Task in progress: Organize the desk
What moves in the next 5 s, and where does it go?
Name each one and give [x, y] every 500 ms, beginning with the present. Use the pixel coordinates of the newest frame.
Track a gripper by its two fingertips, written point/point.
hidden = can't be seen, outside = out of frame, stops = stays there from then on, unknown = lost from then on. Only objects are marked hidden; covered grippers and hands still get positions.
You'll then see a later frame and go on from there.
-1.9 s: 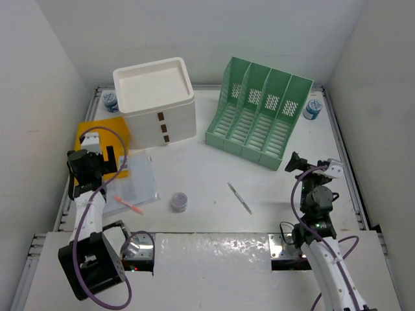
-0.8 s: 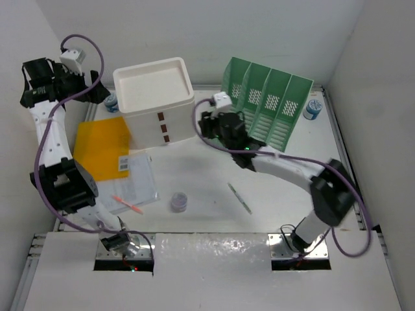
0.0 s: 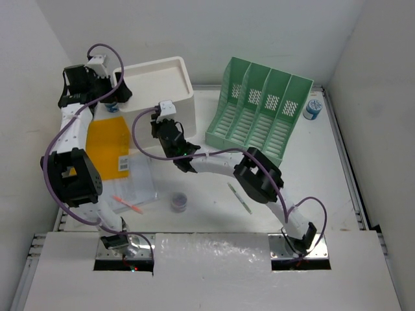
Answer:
white top drawer with brown handle: [156, 98] [156, 98] [156, 98] [155, 95] [155, 94] [155, 92] [156, 94] [160, 102] [165, 114] [169, 120] [169, 120]
robot's left gripper: [111, 92]/[131, 93] [110, 90]/[131, 91] [109, 90]/[130, 91] [109, 90]/[130, 91] [112, 89]/[128, 90] [112, 87]/[127, 88] [111, 86]/[127, 88] [110, 86]/[127, 88] [106, 87]/[126, 89] [57, 79]/[81, 75] [75, 92]/[94, 85]
robot's right gripper: [154, 116]/[158, 115] [157, 116]/[158, 116] [164, 134]/[166, 133] [156, 119]/[165, 113] [152, 115]/[158, 112] [161, 106]/[163, 106] [164, 106]/[165, 106] [169, 114]/[170, 114] [176, 136]/[177, 136] [173, 146]/[185, 137] [176, 152]/[187, 140]

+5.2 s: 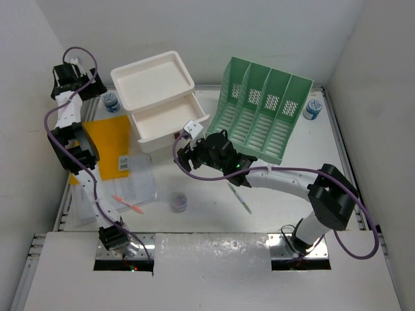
blue-labelled jar: [111, 102] [111, 102] [110, 102] [104, 101] [91, 90] [93, 67] [135, 101] [141, 115] [141, 114] [141, 111] [160, 108]
robot's left gripper: [87, 96]/[105, 89] [99, 104]/[117, 98] [100, 102]/[117, 97] [102, 102]/[114, 98] [64, 76]/[79, 71] [98, 62]/[109, 65] [137, 94]/[145, 111] [146, 105]/[152, 124] [146, 104]/[152, 123] [144, 99]/[151, 118] [134, 93]/[149, 118]
robot's right gripper: [174, 159]/[185, 147] [173, 162]/[183, 149] [172, 164]/[183, 150] [173, 164]/[184, 150] [185, 166]/[197, 152] [187, 155]/[202, 139] [156, 100]/[174, 90] [139, 110]/[157, 101] [139, 110]/[155, 106] [139, 113]/[150, 112] [161, 110]/[177, 104]

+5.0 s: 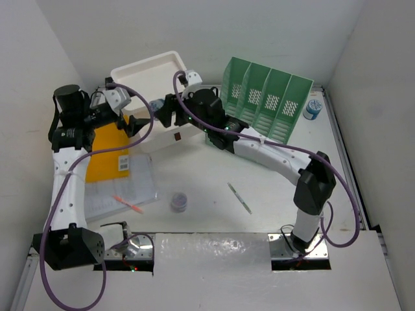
blue-labelled jar: [160, 108] hidden [185, 118] stops
blue-labelled jar: [313, 110] [313, 110] [313, 110] hidden [313, 110] [313, 110] [313, 111] [311, 125] [298, 113] [228, 135] [193, 139]
robot's left gripper: [136, 94]/[150, 119] [116, 97]/[137, 111] [109, 89]/[132, 100] [109, 90]/[132, 101] [109, 94]/[132, 105] [103, 92]/[126, 103] [95, 94]/[120, 103] [100, 100]/[123, 109] [128, 101]/[147, 118] [167, 108]/[180, 120] [173, 120]/[183, 129]
robot's right gripper: [157, 111]/[173, 106] [176, 117]/[190, 107] [199, 94]/[220, 83] [312, 109]/[322, 112] [309, 120]/[323, 129] [308, 102]/[323, 112] [309, 106]/[319, 112] [310, 124]/[323, 130] [314, 109]/[332, 114] [209, 145]/[220, 131] [180, 143]/[188, 127]

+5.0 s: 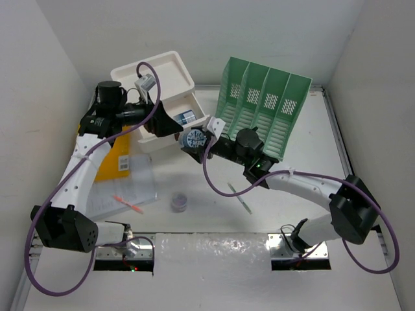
white drawer cabinet: [156, 100] [156, 100] [156, 100] [156, 100] [156, 100] [156, 100] [156, 100] [155, 99] [154, 97] [149, 92] [148, 90]
white top drawer with brown handle: [169, 120] [169, 120] [169, 120] [169, 120] [169, 120] [169, 120] [169, 120] [167, 119] [162, 117] [156, 107] [156, 105]
blue-labelled jar: [185, 118] [185, 118] [185, 118] [185, 118] [185, 118] [185, 118] [185, 118] [183, 118] [178, 116] [172, 106] [171, 104]
blue-labelled jar: [193, 139] [190, 132] [184, 128] [159, 116] [151, 117] [153, 128] [153, 128] [151, 127] [146, 124] [141, 113] [142, 110]
robot's left gripper: [172, 119]/[183, 128] [179, 126]/[186, 135] [180, 127]/[186, 132] [150, 109]/[166, 117] [144, 114]/[161, 121] [139, 101]/[163, 111] [95, 71]/[123, 73] [106, 85]/[129, 85] [117, 83]/[122, 83] [112, 80]/[118, 80] [109, 80]/[116, 80]
robot's right gripper: [181, 147]/[189, 130] [175, 138]/[184, 121] [171, 137]/[180, 121] [175, 139]/[189, 115] [181, 138]/[197, 115] [183, 138]/[202, 120] [178, 143]/[188, 135] [177, 137]/[181, 135] [171, 133]/[172, 133] [162, 124]/[163, 124] [169, 118]/[170, 118]

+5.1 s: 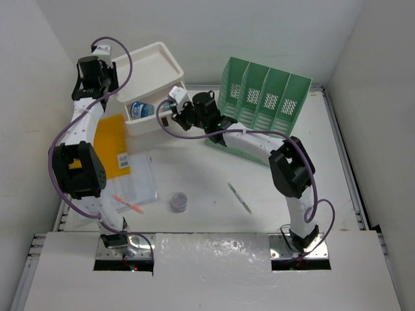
white top drawer with brown handle: [156, 105] [156, 111] [156, 113] [156, 113] [156, 113] [156, 113] [157, 115] [158, 115] [158, 111] [158, 107] [158, 107]
blue-labelled jar: [171, 104] [171, 111] [170, 116] [170, 117] [169, 117] [169, 117] [171, 117] [173, 115] [172, 110] [172, 104] [174, 106]
blue-labelled jar: [143, 110] [139, 114] [139, 115] [139, 115] [139, 115] [139, 115] [140, 118] [141, 119] [141, 116] stops
robot's left gripper: [109, 80]/[117, 80] [115, 78]/[122, 78] stops
robot's right gripper: [174, 116]/[174, 116] [195, 90]/[205, 83] [188, 114]/[199, 106] [193, 128]/[199, 114] [186, 125]/[188, 116] [189, 125]/[190, 121] [192, 123]/[192, 120] [195, 120]/[196, 117] [189, 112]/[192, 104] [198, 115]/[213, 106] [165, 139]/[174, 135]

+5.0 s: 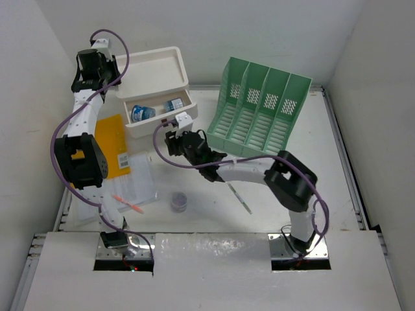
white top drawer with brown handle: [158, 107] [156, 104] [153, 91] [152, 86] [153, 87] [154, 87] [154, 87] [154, 87] [154, 87] [155, 88] [158, 91]
white middle drawer with brown handle: hidden hidden [154, 101] [154, 100] [156, 102] [156, 102] [156, 102] [156, 102] [158, 107] [160, 118] [161, 130]
robot's left gripper: [116, 75]/[121, 75] [117, 75]/[122, 75] [117, 73]/[122, 73] [118, 73]/[123, 73] [121, 73]/[125, 73] [121, 73]/[125, 73] [121, 73]/[125, 73] [121, 73]/[125, 73] [121, 73]/[126, 73] [123, 73]/[127, 73] [126, 74]/[130, 74]
robot's right gripper: [167, 138]/[176, 133] [159, 122]/[165, 120] [151, 114]/[154, 113] [153, 103]/[159, 101] [161, 114]/[171, 112] [163, 129]/[174, 126] [148, 112]/[160, 110] [156, 113]/[164, 112] [160, 115]/[160, 115] [162, 132]/[163, 132] [161, 159]/[174, 150]

